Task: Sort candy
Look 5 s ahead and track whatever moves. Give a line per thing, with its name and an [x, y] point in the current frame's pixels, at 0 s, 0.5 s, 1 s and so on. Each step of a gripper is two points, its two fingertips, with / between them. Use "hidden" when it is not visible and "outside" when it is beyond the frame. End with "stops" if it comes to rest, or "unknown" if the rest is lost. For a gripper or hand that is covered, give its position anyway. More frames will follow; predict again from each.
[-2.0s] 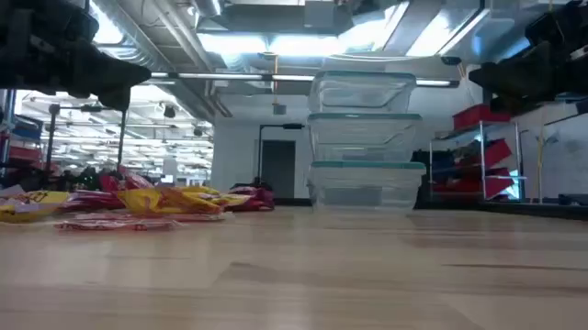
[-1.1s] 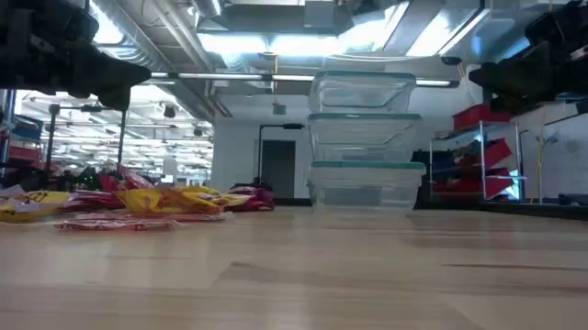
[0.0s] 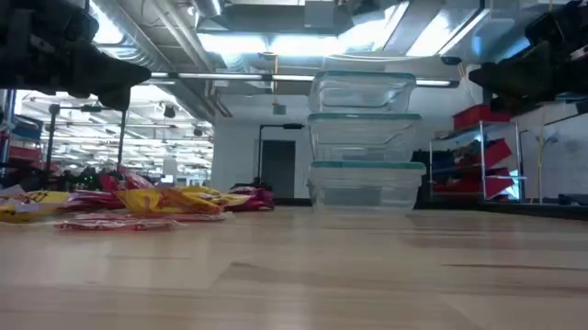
clear plastic container: [362, 94] [362, 94] [362, 94] [362, 94] [362, 94] [362, 94] [359, 94] [369, 72] [389, 36] [406, 42] [417, 109]
left gripper: [151, 73]/[125, 110] [145, 9]/[119, 84] outside outside [334, 58]/[318, 53] [341, 74]/[329, 72] [337, 85]/[324, 81] outside outside outside outside

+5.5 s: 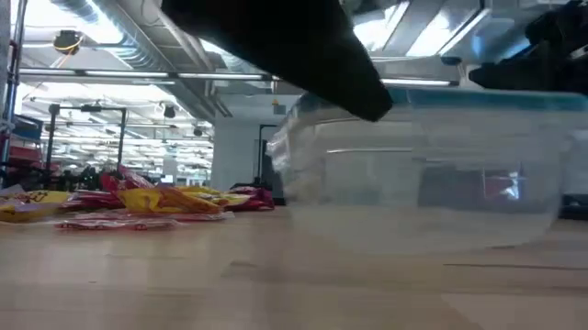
clear plastic container: [427, 176] [407, 177] [386, 179] [340, 180] [312, 181] [314, 181] [328, 180] [325, 179] [331, 178] [338, 177] [334, 180]
teal-rimmed snap lid: [434, 108] [411, 110] [389, 111] [342, 114] [314, 115] [316, 116] [329, 117] [325, 119] [332, 119] [340, 119] [335, 127]
left gripper: [381, 117]/[367, 111] [396, 93]/[376, 103] [410, 68]/[386, 94] [348, 92]/[328, 102] [310, 106]/[293, 107] [315, 107]/[295, 108] [340, 110]/[309, 110] [341, 111]/[317, 112] [349, 109]/[323, 111] [356, 106]/[329, 109] [357, 102]/[338, 100]
right gripper: [469, 75]/[491, 107] [496, 117]/[498, 126] [524, 159]/[505, 145] [497, 177]/[464, 167] [478, 191]/[436, 186] [466, 196]/[429, 196] [452, 181]/[427, 185] [475, 147]/[438, 177] [473, 142]/[447, 174] [470, 137]/[457, 171] [466, 155]/[444, 172]

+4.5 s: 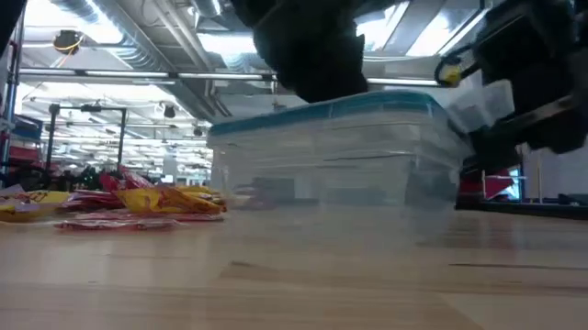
clear plastic container: [338, 177] [334, 180] [331, 183] [308, 178] [284, 173] [261, 173] [268, 173] [291, 175] [314, 178] [328, 180] [322, 175]
teal-rimmed snap lid: [340, 119] [335, 127] [331, 134] [307, 118] [282, 105] [258, 102] [264, 100] [290, 110] [316, 120] [332, 128] [321, 112]
left gripper: [356, 106]/[329, 109] [357, 102]/[338, 100] [357, 97]/[346, 92] [347, 100]/[323, 99] [333, 101]/[300, 104] [310, 98]/[278, 100] [305, 95]/[275, 97] [320, 95]/[297, 94] [336, 95]/[319, 92] [331, 108]/[317, 105] [318, 106]/[295, 107]
right gripper: [470, 137]/[457, 171] [466, 155]/[444, 172] [461, 173]/[432, 172] [445, 154]/[429, 151] [452, 138]/[436, 137] [507, 143]/[460, 157] [420, 181]/[410, 177] [467, 172]/[437, 174] [514, 162]/[465, 170] [495, 160]/[459, 172] [466, 148]/[449, 155]

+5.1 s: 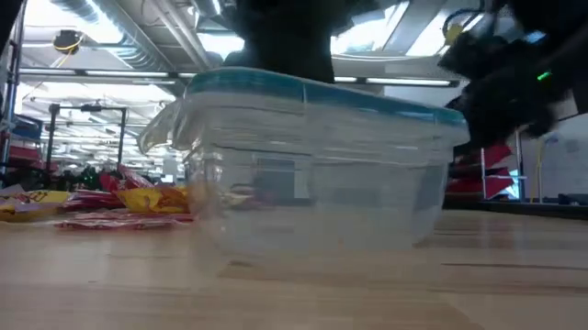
clear plastic container: [322, 174] [322, 174] [321, 174] [330, 175] [352, 175] [371, 173] [404, 180] [404, 180] [408, 180] [411, 181] [414, 184]
teal-rimmed snap lid: [320, 107] [320, 107] [319, 108] [329, 114] [351, 113] [369, 105] [411, 122] [411, 122] [414, 120] [413, 106] [409, 80]
left gripper: [320, 103]/[295, 104] [320, 103]/[295, 104] [333, 104]/[305, 105] [362, 106]/[330, 108] [388, 106]/[355, 109] [406, 102]/[373, 105] [439, 114]/[404, 115] [439, 114]/[404, 115] [446, 111]/[411, 113] [456, 108]/[421, 110] outside
right gripper: [473, 143]/[454, 150] [514, 112]/[496, 114] [492, 144]/[459, 147] [487, 170]/[456, 175] [492, 172]/[476, 173] [528, 150]/[506, 159] [544, 126]/[519, 130] [564, 129]/[535, 121] [542, 130]/[531, 108] [508, 73]/[499, 63] [476, 39]/[466, 31]

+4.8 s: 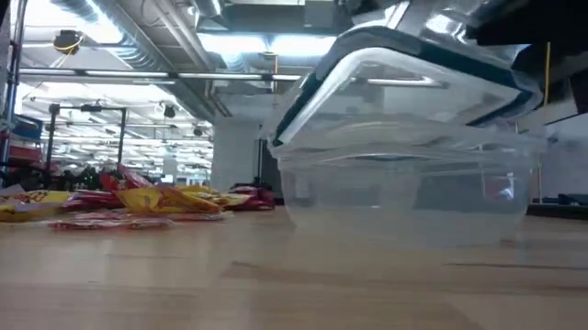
clear plastic container: [407, 183] [424, 186] [426, 187] [435, 184] [432, 183] [432, 183] [430, 183] [427, 183] [425, 182] [423, 182] [415, 182]
teal-rimmed snap lid: [406, 88] [413, 68] [464, 50] [510, 142] [512, 159] [516, 164] stops
right gripper: [476, 39]/[466, 31] outside outside [531, 72]/[519, 60] outside outside outside outside outside outside outside

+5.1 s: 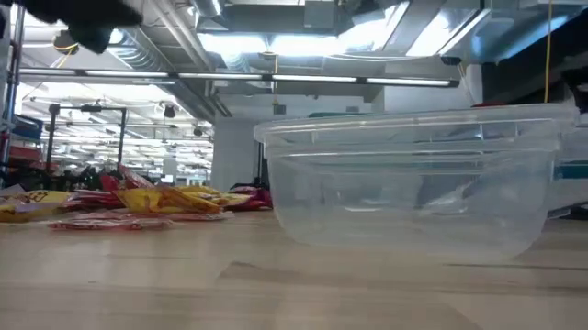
clear plastic container: [413, 182] [401, 181] [369, 177] stops
teal-rimmed snap lid: [518, 162] [519, 165] [534, 162] [544, 189] [542, 212] stops
red candy in clear wrapper: [109, 224] [109, 224] [109, 224] [109, 224] [109, 224] [109, 224] [109, 224] [109, 223] [96, 195] [167, 206] [237, 217]
left gripper: [141, 19]/[101, 52] [129, 72]/[110, 40] [141, 2]/[114, 53] [181, 12]/[115, 59] [146, 31]/[94, 40] [138, 112]/[98, 107] [131, 195]/[113, 188] [111, 230]/[107, 221] [101, 206]/[99, 193] [179, 171]/[168, 167] [257, 135]/[238, 140]
right gripper: outside outside outside outside [494, 55]/[533, 53] [464, 46]/[504, 39] [469, 48]/[505, 40] [483, 76]/[513, 82] outside outside outside

